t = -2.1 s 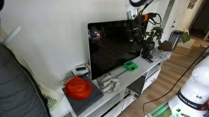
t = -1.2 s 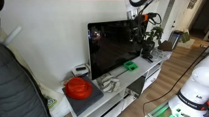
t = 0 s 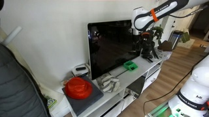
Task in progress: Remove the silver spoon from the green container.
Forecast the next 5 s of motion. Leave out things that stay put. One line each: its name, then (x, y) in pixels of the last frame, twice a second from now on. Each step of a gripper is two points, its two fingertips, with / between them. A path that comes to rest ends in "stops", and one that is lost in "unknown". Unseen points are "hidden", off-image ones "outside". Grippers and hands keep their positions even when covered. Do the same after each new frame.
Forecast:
gripper: (138, 49)/(135, 53) (140, 55)/(137, 58) (140, 57)/(137, 60) (140, 57)/(137, 60) (140, 59)/(135, 60) (141, 62)/(134, 62) (141, 63)/(133, 62) (139, 63)/(132, 62) (137, 65)/(130, 63) (134, 66)/(128, 63) (131, 67)/(127, 65)

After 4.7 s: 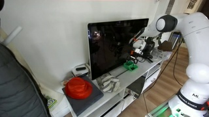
silver spoon: (129, 64) (129, 64) (129, 64) (129, 64) (129, 64) (129, 64) (130, 63) (134, 61) (138, 61) (141, 61) (140, 63)
gripper: (133, 66)/(127, 64) (131, 67)/(127, 65) (129, 67)/(127, 66) (128, 66)/(127, 66) (128, 66)/(127, 65) (129, 64)/(128, 64) (130, 64)/(130, 64) (134, 63)/(134, 63) (140, 62)/(139, 61) (142, 62)/(141, 62) (141, 63)/(141, 63)

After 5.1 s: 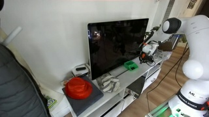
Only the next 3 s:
gripper: (141, 64)/(141, 63) (141, 64)/(140, 63) (141, 65)/(141, 64) (140, 66)/(140, 66) (140, 67)/(139, 66) (142, 66)/(138, 64) (148, 63)/(142, 61)

